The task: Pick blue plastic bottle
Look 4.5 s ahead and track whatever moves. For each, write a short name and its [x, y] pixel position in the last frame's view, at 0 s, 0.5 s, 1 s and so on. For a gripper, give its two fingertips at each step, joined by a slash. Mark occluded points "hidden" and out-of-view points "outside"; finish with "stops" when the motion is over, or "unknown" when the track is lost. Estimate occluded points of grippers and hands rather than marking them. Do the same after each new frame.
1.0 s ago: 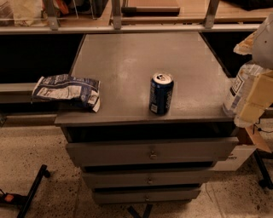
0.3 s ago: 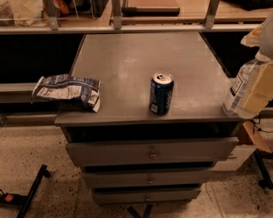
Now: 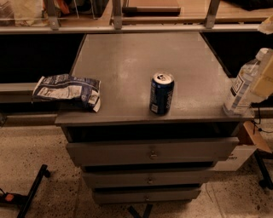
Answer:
robot gripper: [253, 100]/[259, 29] [264, 84]/[271, 20] [268, 82]/[271, 22] outside [267, 82]/[271, 28] [257, 88]/[271, 37] [247, 94]/[271, 46] [242, 99]/[268, 57] [238, 103]/[265, 66] [235, 93]/[259, 69]

